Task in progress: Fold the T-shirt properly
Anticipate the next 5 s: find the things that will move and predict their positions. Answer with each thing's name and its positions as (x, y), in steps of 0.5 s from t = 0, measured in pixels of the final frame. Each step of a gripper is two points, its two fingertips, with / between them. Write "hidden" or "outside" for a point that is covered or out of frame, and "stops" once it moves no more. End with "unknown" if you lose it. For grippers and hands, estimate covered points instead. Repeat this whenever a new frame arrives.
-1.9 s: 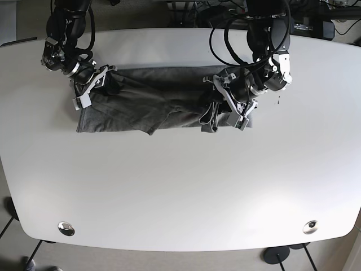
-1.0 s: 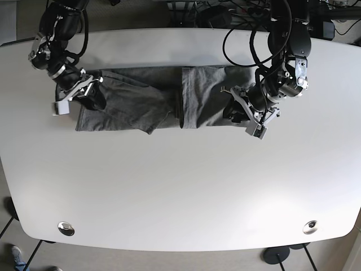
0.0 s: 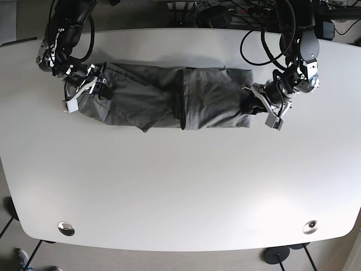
dark gray T-shirt: (162, 97) (171, 102) (188, 102) (190, 102) (190, 101) (191, 101) (193, 102) (193, 102) (196, 112) (205, 122) (214, 130)
robot's left gripper: (251, 117)/(247, 115) (232, 115)/(228, 114) (231, 114)/(228, 113) (231, 115)/(228, 114) (321, 121)/(318, 120) (320, 106)/(317, 106) (282, 116)/(278, 114) (213, 94)/(209, 91) (228, 110)/(225, 108) (228, 152)/(225, 150) (231, 165)/(222, 159)
robot's right gripper: (108, 99)/(106, 99) (139, 108)/(137, 109) (194, 106)/(192, 107) (215, 102)/(187, 120) (213, 92)/(191, 106) (233, 110)/(213, 122) (230, 100)/(211, 115) (153, 144)/(151, 144) (148, 134)/(147, 134) (154, 114)/(153, 115) (185, 103)/(184, 104)

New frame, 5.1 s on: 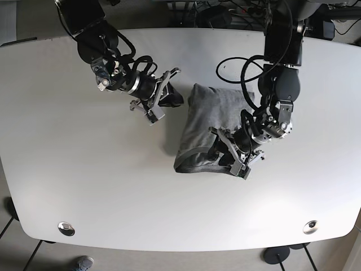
dark gray T-shirt: (216, 132) (217, 132) (296, 129) (354, 103) hidden hidden (358, 96) stops
dark gray T-shirt: hidden hidden hidden hidden hidden hidden hidden (175, 199) (181, 178) (187, 158) (179, 155)
robot's left gripper: (225, 168)/(215, 163) (219, 140)/(202, 133) (302, 128)/(288, 122) outside/(355, 92) outside/(355, 107) (273, 132)/(260, 118) (236, 135)/(221, 128) (242, 118)/(224, 111) (283, 123)/(266, 121) (295, 116)/(278, 115) (291, 114)/(275, 113)
robot's right gripper: (179, 105)/(178, 106) (165, 112)/(164, 113) (166, 115)/(165, 115) (166, 116)/(164, 116) (162, 110)/(161, 111) (147, 113)/(146, 114) (134, 109)/(133, 109) (124, 107)/(123, 107) (163, 126)/(150, 133) (214, 141)/(198, 160) (191, 132)/(189, 134)

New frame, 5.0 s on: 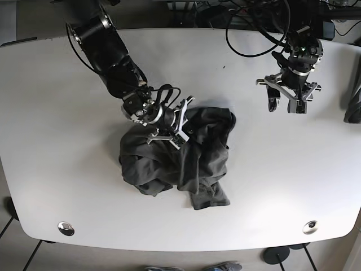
dark gray T-shirt: (358, 96) (358, 96) (358, 96) (358, 96) (358, 96) (358, 96) (358, 96) (358, 96) (358, 96) (355, 118) (351, 183)
dark gray T-shirt: (179, 155) (165, 148) (165, 148) (165, 147) (162, 152) (164, 200) (190, 217) (188, 215) (162, 219) stops
robot's left gripper: (291, 114)/(275, 113) (290, 112)/(274, 112) (290, 113)/(274, 112) (291, 119)/(275, 118) (289, 118)/(273, 117) (280, 117)/(264, 112) (256, 124)/(236, 114) (253, 138)/(232, 133) (222, 160)/(203, 154) (196, 171)/(178, 164) (184, 171)/(183, 171)
robot's right gripper: (191, 132)/(189, 134) (189, 115)/(171, 132) (212, 125)/(198, 143) (210, 127)/(197, 144) (201, 158)/(199, 160) outside outside outside outside outside outside

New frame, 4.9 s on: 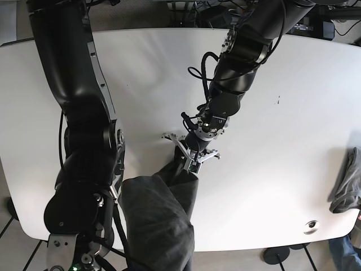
dark gray T-shirt: (160, 220) (170, 218) (210, 228) (197, 187) (192, 145) (193, 108) (191, 108) (191, 109) (191, 110) (195, 112) (196, 130)
robot's left gripper: (183, 173)/(178, 171) (229, 202)/(228, 202) (316, 252)/(315, 252) (312, 190)/(311, 189) (304, 114)/(303, 114) (310, 68)/(309, 68) (331, 96)/(316, 94) (303, 157)/(289, 153) (253, 165)/(241, 161) (240, 159)/(239, 159) (286, 187)/(286, 186)
robot's right gripper: outside outside outside (90, 220)/(88, 220) (76, 133)/(74, 133) (81, 91)/(79, 90) (81, 92)/(79, 91) (80, 98)/(79, 97) (80, 101)/(78, 100) (81, 101)/(79, 101) (78, 140)/(76, 140)

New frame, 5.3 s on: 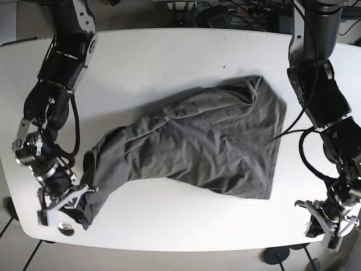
dark gray T-shirt: (195, 147) (174, 149) (174, 149) (177, 150) (179, 151) (190, 185) (197, 247) (195, 156) (197, 116) (199, 106) (199, 104)
robot's left gripper: (310, 237)/(310, 237) (291, 204)/(279, 200) (270, 181)/(250, 183) (228, 180)/(209, 184) (245, 186)/(244, 186) (304, 237)/(303, 237) outside (330, 158)/(329, 158) (330, 93)/(329, 92) (338, 83)/(324, 82) (339, 96)/(325, 95)
robot's right gripper: (84, 218)/(81, 218) (87, 220)/(85, 220) (89, 200)/(87, 200) (89, 198)/(87, 198) (83, 192)/(81, 192) (58, 227)/(56, 226) outside (71, 144)/(70, 143) (81, 88)/(79, 88) (90, 80)/(73, 76) (100, 120)/(86, 115)

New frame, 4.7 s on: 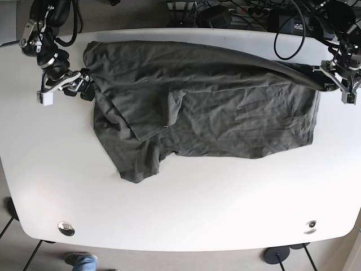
dark gray T-shirt: (199, 104) (199, 104) (198, 103) (198, 103) (197, 102) (208, 160) (195, 222) (197, 182) (195, 133) (193, 120) (191, 107)
robot's left gripper: (343, 95)/(329, 94) (342, 102)/(328, 101) (343, 133)/(320, 136) (316, 143)/(298, 148) (304, 147)/(303, 147) (329, 192)/(328, 191) outside (333, 188)/(332, 188) (329, 108)/(328, 108) (337, 90)/(319, 89) (326, 102)/(306, 96)
robot's right gripper: (89, 101)/(74, 97) (112, 125)/(98, 120) (108, 125)/(107, 125) (108, 125)/(107, 125) (108, 125)/(107, 125) (88, 176)/(87, 175) outside (77, 176)/(76, 176) (94, 88)/(93, 88) (96, 58)/(95, 58) (95, 64)/(84, 66)

